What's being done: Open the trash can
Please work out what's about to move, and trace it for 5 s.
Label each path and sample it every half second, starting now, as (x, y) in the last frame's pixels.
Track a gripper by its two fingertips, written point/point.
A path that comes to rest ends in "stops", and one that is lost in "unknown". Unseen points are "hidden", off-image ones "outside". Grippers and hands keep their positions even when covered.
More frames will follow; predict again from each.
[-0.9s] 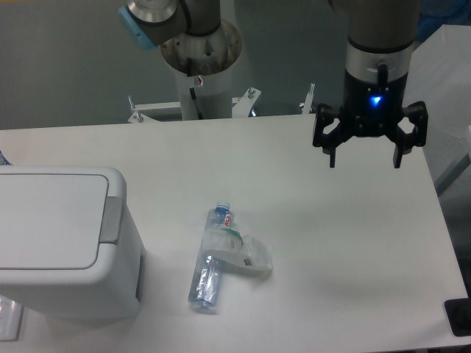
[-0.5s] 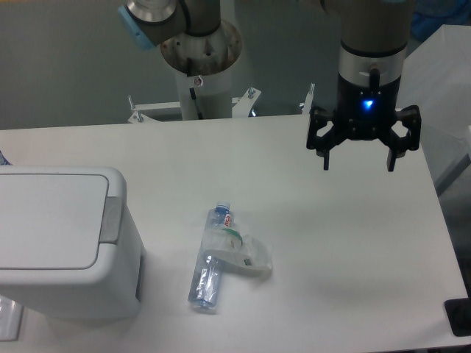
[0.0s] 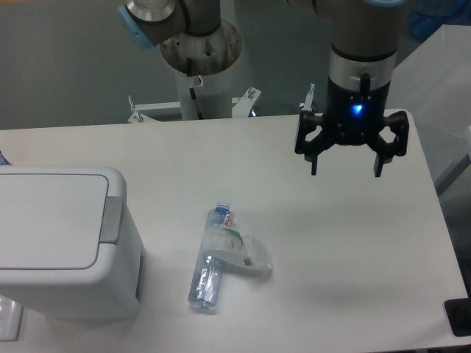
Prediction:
gripper: (369, 192)/(311, 188) (332, 210)/(276, 212) (272, 234)/(219, 241) (217, 241)/(160, 244) (205, 234)/(148, 235) (176, 237)/(118, 236) (174, 240)/(117, 239) (174, 240)/(118, 239) (174, 240)/(118, 239) (172, 240)/(114, 238) (266, 239)/(206, 245)

